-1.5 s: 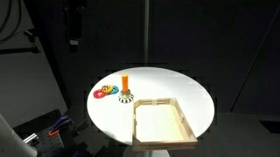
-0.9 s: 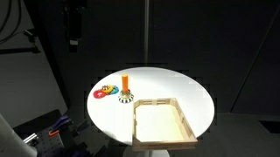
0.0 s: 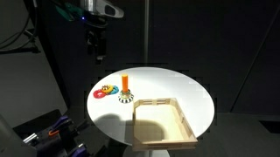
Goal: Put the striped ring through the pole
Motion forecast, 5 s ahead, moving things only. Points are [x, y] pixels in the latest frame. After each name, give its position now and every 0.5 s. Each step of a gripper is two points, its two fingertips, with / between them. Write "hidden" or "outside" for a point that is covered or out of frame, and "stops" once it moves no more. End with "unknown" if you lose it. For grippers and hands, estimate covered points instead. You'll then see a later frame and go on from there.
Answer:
gripper: [97, 65]/[90, 56] [104, 74]/[95, 67] [104, 75]/[95, 68] [108, 75]/[99, 69] [111, 76]/[102, 71] [110, 81]/[101, 75] [108, 84]/[98, 80] [107, 87]/[97, 83] stops

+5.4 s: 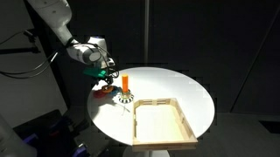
small black-and-white striped ring: [105, 88] [105, 88] [105, 88] [106, 87] [106, 86] [108, 84] [112, 79] [116, 73] [120, 69] [123, 69] [123, 73]
gripper: [109, 88]/[98, 85] [110, 87]/[100, 85] [111, 87]/[100, 85] [110, 88]/[102, 86] [110, 87]/[103, 85] [112, 85]/[105, 83] [116, 80]/[108, 79] [121, 74]/[113, 73] [124, 70]/[117, 69] [127, 71]/[119, 70] [127, 75]/[120, 74]

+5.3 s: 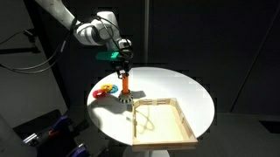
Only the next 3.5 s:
small black-and-white striped ring: [123, 76] [123, 76] [124, 75] [125, 76] [126, 84] [126, 91] stops
gripper: [128, 76]/[120, 75] [128, 76]/[120, 75] [129, 76]/[121, 74] [130, 76]/[122, 75] [130, 77]/[123, 75] [127, 82]/[118, 78] [124, 81]/[114, 76] [121, 78]/[111, 73]

